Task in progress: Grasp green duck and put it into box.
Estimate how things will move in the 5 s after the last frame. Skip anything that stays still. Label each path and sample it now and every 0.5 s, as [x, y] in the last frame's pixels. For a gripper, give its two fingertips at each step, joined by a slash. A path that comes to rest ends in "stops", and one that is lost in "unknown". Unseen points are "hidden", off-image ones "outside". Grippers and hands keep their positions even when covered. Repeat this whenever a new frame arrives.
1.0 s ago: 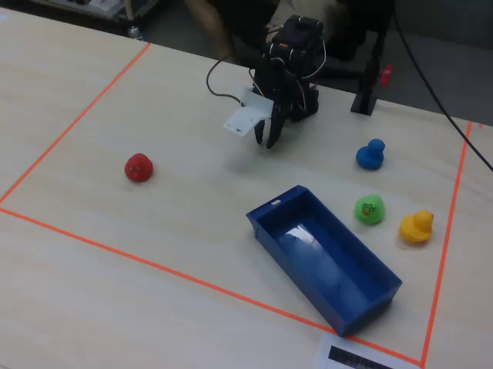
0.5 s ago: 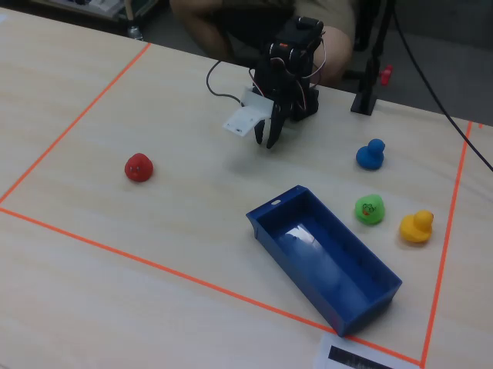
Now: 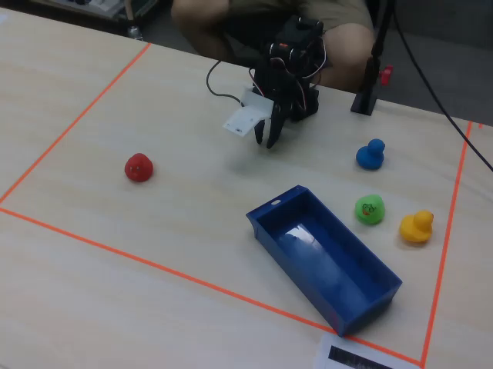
green rubber duck: [370, 210] [370, 210] [370, 210] [370, 210] [370, 210] [370, 210] [370, 210] [370, 210] [370, 210] [369, 211] [353, 205]
gripper: [261, 147]/[265, 149] [261, 147]/[265, 149] [261, 147]/[265, 149] [259, 146]/[263, 148] [255, 143]/[265, 148] [275, 133]/[299, 140] [343, 160]/[375, 164] [364, 189]/[396, 194] [365, 202]/[396, 207] [361, 209]/[378, 212] [359, 188]/[364, 189]

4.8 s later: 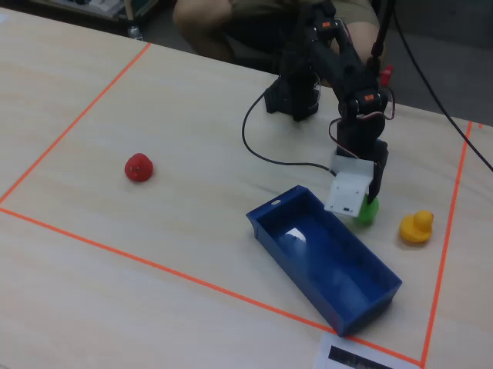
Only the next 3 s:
green rubber duck: [364, 208] [337, 199] [307, 241] [315, 258] stops
gripper: [359, 204]/[364, 205] [332, 199]/[337, 199] [302, 239]/[307, 241] [305, 186]/[331, 188] [288, 103]/[288, 103] [268, 143]/[268, 143] [272, 153]/[272, 153]

